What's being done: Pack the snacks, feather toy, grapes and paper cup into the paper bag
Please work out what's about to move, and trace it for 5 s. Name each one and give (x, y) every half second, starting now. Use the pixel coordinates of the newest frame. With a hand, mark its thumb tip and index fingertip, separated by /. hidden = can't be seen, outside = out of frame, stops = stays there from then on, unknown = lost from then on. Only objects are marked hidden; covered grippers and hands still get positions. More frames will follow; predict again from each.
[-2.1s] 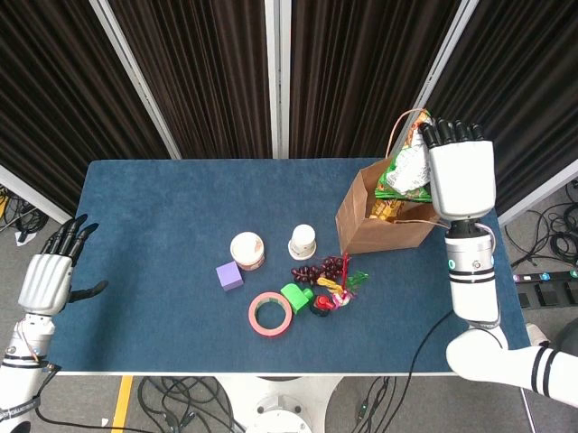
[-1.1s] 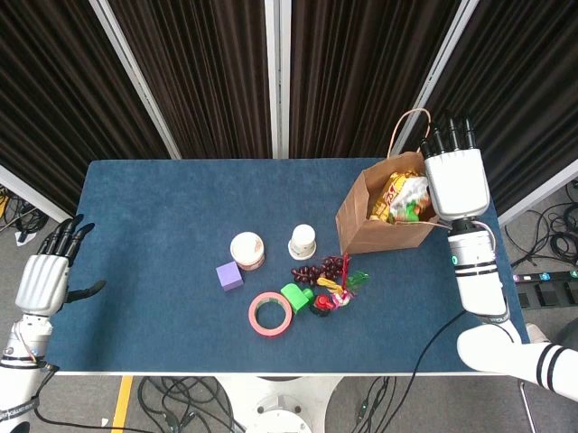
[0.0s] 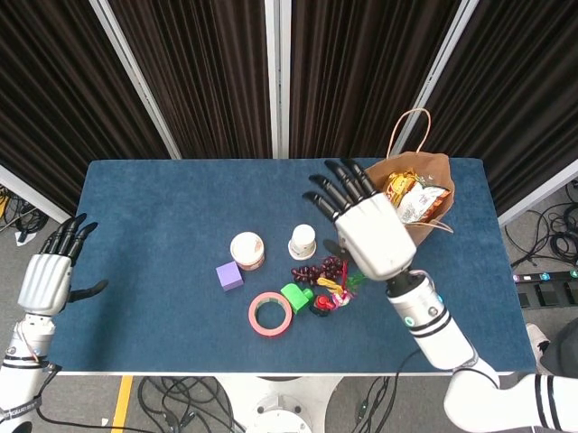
colourful feather toy: (342, 286) (342, 286) (342, 286) (342, 286) (342, 286) (341, 289) (342, 288) (349, 291) (346, 290) (315, 255) (340, 191)
right robot hand: (324, 243)/(304, 195) (331, 296)/(307, 270) (369, 310)/(348, 262) (359, 314)/(346, 255) (345, 302)/(327, 245) (348, 302)/(335, 261) (350, 290)/(344, 262) (354, 283)/(347, 263) (351, 278)/(344, 259) (324, 241)/(316, 221) (353, 184)/(344, 154)

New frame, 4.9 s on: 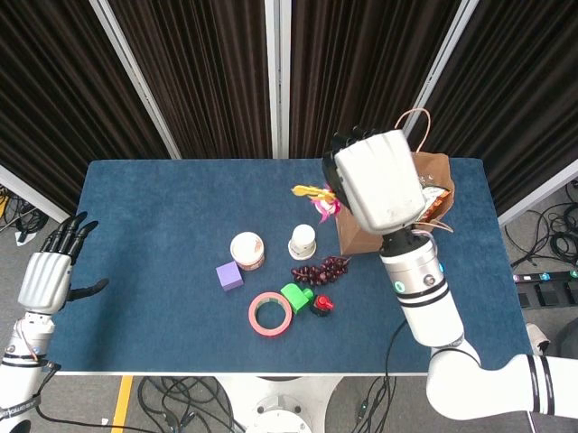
colourful feather toy: (323, 198) (408, 161) (425, 165) (413, 177) (392, 205) (384, 208) stops
right robot hand: (334, 189)/(325, 161) (427, 161)/(421, 124) (442, 166)/(437, 130) (430, 169)/(431, 130) (416, 166)/(422, 115) (368, 182)/(372, 132) (346, 262)/(329, 227) (361, 291)/(339, 257) (366, 300)/(344, 257) (349, 294)/(324, 261) (339, 293)/(316, 260)

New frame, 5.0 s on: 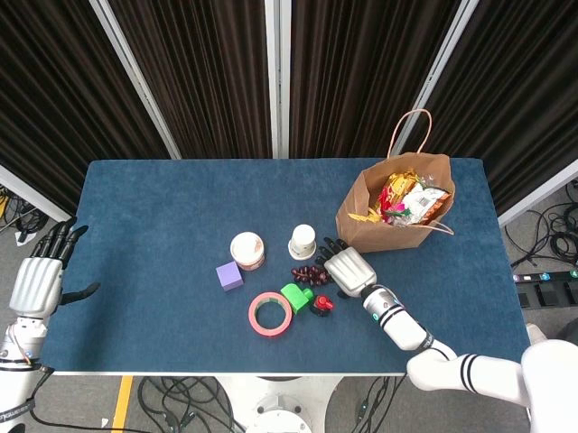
bunch of dark red grapes: (321, 272) (321, 272) (321, 273) (322, 269) (315, 256) (310, 222) (366, 177) (426, 156) (431, 168) (413, 190) (399, 204)
right robot hand: (339, 293)/(316, 260) (333, 292)/(314, 260) (329, 288)/(316, 262) (327, 280)/(314, 258) (319, 262)/(302, 234) (318, 235)/(302, 198) (374, 193)/(368, 151) (436, 171)/(435, 132) (440, 178)/(437, 139) (424, 182)/(425, 139) (414, 172)/(423, 120)

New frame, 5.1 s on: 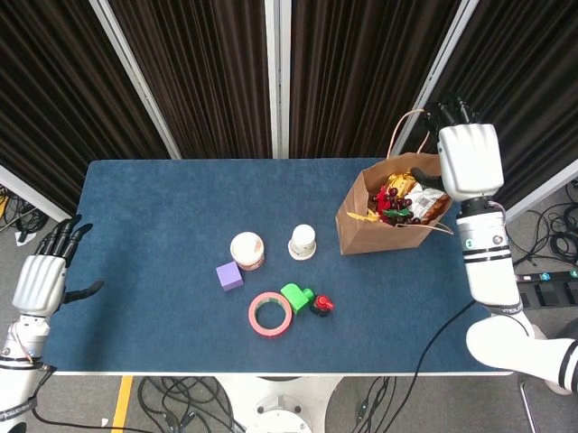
white paper cup: (303, 243) (303, 243) (303, 243) (303, 243) (303, 243) (303, 243) (303, 243) (303, 243) (299, 243) (268, 228) (252, 175)
left robot hand: (103, 282)/(92, 225) (102, 281)/(90, 223) (99, 281)/(87, 223) (97, 282)/(82, 224) (96, 282)/(81, 225) (95, 282)/(81, 225) (94, 283)/(80, 225) (92, 285)/(80, 227) (93, 285)/(79, 227) (95, 284)/(81, 227) (97, 283)/(84, 226)
right robot hand: (412, 170)/(423, 116) (354, 188)/(356, 136) (310, 238)/(294, 198) (303, 255)/(279, 217) (303, 249)/(287, 216) (304, 246)/(290, 215) (301, 248)/(287, 219) (300, 250)/(289, 224) (301, 250)/(285, 223) (277, 240)/(256, 207) (267, 194)/(248, 153)

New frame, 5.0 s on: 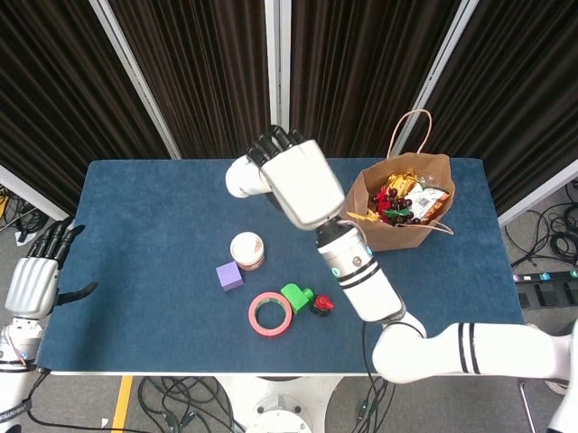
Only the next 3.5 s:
white paper cup: (252, 175) (363, 124) (406, 139) (421, 171) (406, 179) stops
left robot hand: (97, 283)/(84, 226) (100, 283)/(90, 225) (105, 282)/(96, 224) (109, 281)/(103, 223) (109, 281)/(102, 223) (110, 280)/(101, 222) (112, 281)/(103, 223) (118, 284)/(112, 226)
right robot hand: (267, 194)/(248, 153) (373, 148)/(368, 100) (410, 159)/(414, 115) (426, 187)/(431, 148) (419, 189)/(427, 126) (428, 196)/(453, 120) (448, 285)/(460, 220) (457, 340)/(463, 284)

